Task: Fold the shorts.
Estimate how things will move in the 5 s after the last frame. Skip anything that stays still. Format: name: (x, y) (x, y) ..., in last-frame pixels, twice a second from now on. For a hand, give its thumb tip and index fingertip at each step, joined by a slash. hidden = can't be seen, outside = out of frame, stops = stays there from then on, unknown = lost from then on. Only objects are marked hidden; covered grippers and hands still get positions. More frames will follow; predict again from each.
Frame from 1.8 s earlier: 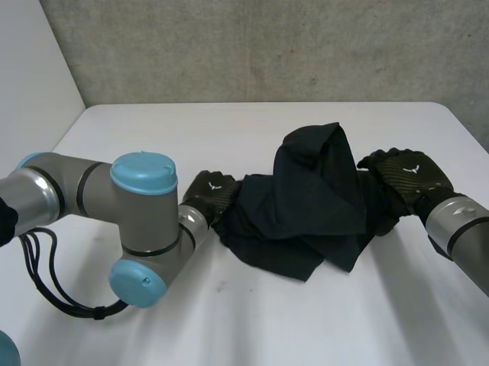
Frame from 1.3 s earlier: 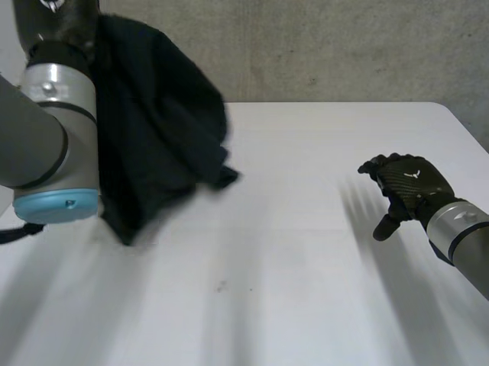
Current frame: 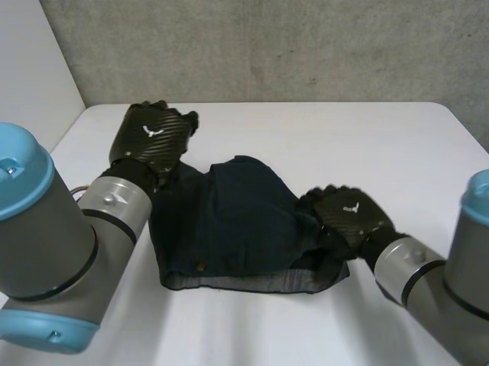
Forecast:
dark shorts: (243, 231) (281, 217) (300, 210) (296, 207) (295, 201) (294, 194) (296, 229) (292, 230) (260, 203) (229, 177) (197, 150)
left robot hand: (176, 172)/(195, 120) (164, 198)/(175, 135) (173, 206)/(181, 147) (181, 194)/(190, 148) (185, 175)/(195, 143) (189, 156)/(201, 137) (207, 213)/(220, 189) (200, 216)/(215, 187) (189, 168)/(202, 140) (178, 121)/(189, 94) (167, 73)/(176, 47)
right robot hand: (319, 241)/(300, 204) (361, 182)/(351, 157) (384, 207)/(370, 154) (382, 218)/(368, 160) (376, 163)/(364, 126) (370, 108)/(360, 91) (352, 191)/(341, 172) (351, 241)/(332, 184) (334, 237)/(318, 181) (316, 234)/(303, 178) (298, 230)/(289, 175)

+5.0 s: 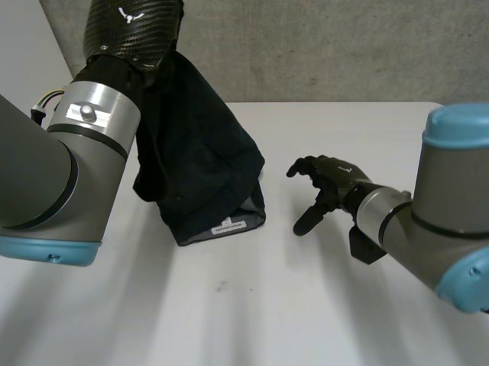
dark shorts: (197, 150) (203, 151) (209, 152) (218, 150) (239, 137) (230, 101) (250, 177) (265, 249) (261, 262) stops
left robot hand: (167, 73)/(176, 47) (149, 74)/(160, 48) (131, 75)/(143, 49) (122, 75)/(134, 49) (150, 66)/(158, 43) (154, 67)/(163, 42) (166, 200)/(171, 177) (170, 275)/(182, 237) (176, 222)/(197, 166) (192, 197)/(206, 160) (185, 205)/(195, 177)
right robot hand: (298, 230)/(289, 175) (308, 183)/(298, 141) (318, 136)/(306, 108) (327, 93)/(314, 76) (328, 70)/(318, 49) (333, 87)/(322, 67) (342, 204)/(331, 188) (350, 290)/(338, 276) (352, 294)/(340, 278) stops

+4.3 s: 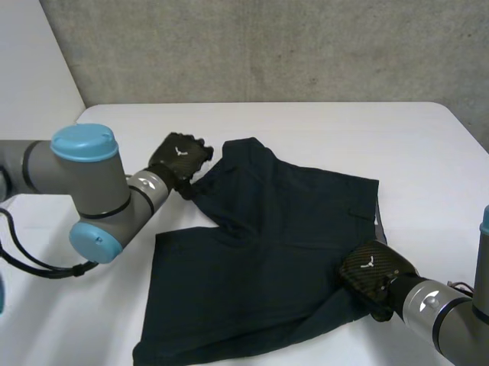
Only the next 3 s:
dark shorts: (261, 262) (260, 260) (259, 259) (260, 250) (267, 241) (275, 227) (281, 246)
left robot hand: (195, 194)/(210, 153) (188, 202)/(199, 170) (180, 210)/(188, 187) (171, 256)/(184, 223) (171, 345)/(194, 267) (168, 278)/(188, 242) (178, 251)/(201, 197)
right robot hand: (351, 293)/(339, 277) (351, 294)/(338, 278) (351, 294)/(338, 279) (361, 270)/(350, 250) (374, 255)/(362, 233) (384, 249)/(370, 227) (397, 252)/(381, 230)

